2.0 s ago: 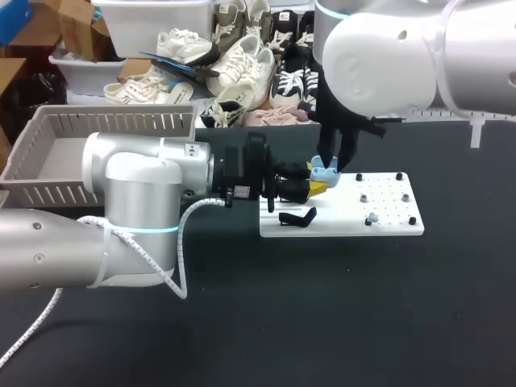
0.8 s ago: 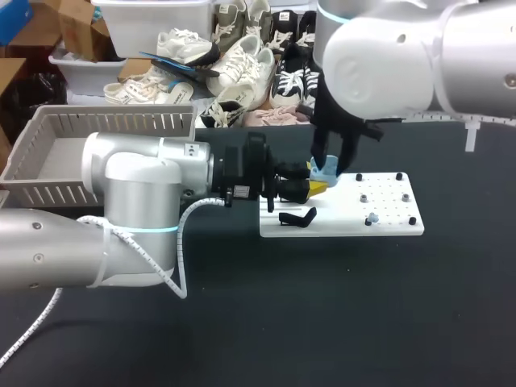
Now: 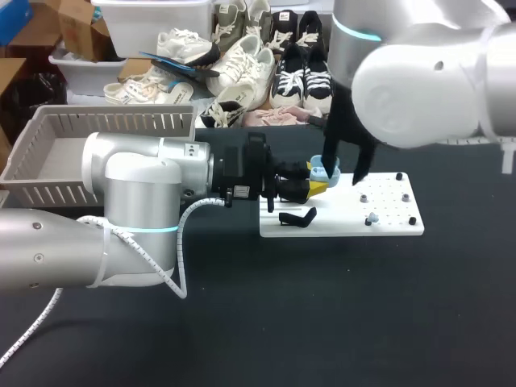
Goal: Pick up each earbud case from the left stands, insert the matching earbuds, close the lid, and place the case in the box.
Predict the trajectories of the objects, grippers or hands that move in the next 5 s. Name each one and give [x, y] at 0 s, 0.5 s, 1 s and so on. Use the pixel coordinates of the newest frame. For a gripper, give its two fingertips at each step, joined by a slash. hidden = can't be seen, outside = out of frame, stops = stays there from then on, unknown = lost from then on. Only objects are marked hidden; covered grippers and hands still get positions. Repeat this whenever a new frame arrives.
robot's right gripper: [335, 176]/[354, 182] [349, 186]/[371, 191] [356, 205]/[378, 210] [368, 212]/[390, 219] [368, 215]/[389, 224] [365, 216]/[385, 226] [365, 217]/[384, 225] [366, 217]/[382, 225] [369, 219]/[380, 224] [370, 220]/[377, 223] [370, 216]/[377, 219]

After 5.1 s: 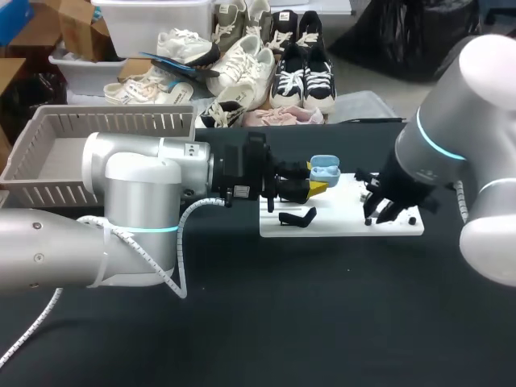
light blue earbud: [374, 214] [376, 221] [378, 227] [367, 205] [354, 176] [331, 158] [327, 161] [323, 166] stops
robot's right gripper: [371, 216]/[378, 219] [376, 222]/[384, 223] [381, 228]/[389, 226] [379, 207]/[386, 203] [357, 176]/[363, 172] [334, 157]/[339, 153] [329, 159]/[334, 155] [323, 165]/[329, 161] [320, 166]/[326, 162] stops

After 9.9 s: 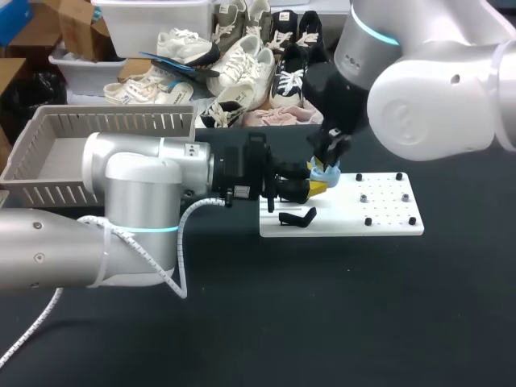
robot's right gripper: [322, 167]/[328, 163] [322, 166]/[328, 162] [320, 165]/[325, 161] [320, 168]/[325, 164] [319, 169]/[326, 164] [315, 166]/[325, 160] [325, 147]/[336, 141] [329, 146]/[340, 141] [326, 153]/[336, 149] [327, 154]/[337, 151] [334, 153]/[344, 150]

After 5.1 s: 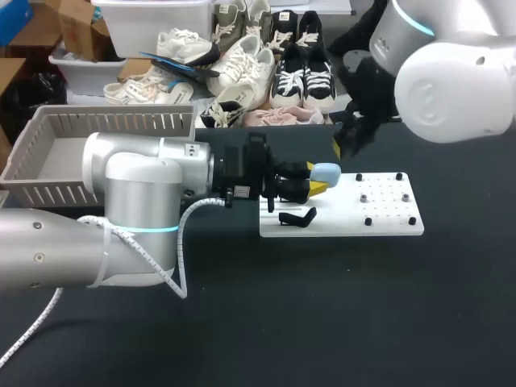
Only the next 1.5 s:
light blue earbud case: [325, 175] [274, 145] [194, 119] [159, 133]
robot's left gripper: [324, 174]/[325, 185] [271, 143]/[274, 154] [190, 118]/[195, 128] [148, 135]/[154, 144]
robot's right gripper: [341, 154]/[351, 151] [365, 164]/[376, 163] [369, 166]/[380, 166] [359, 165]/[371, 165]

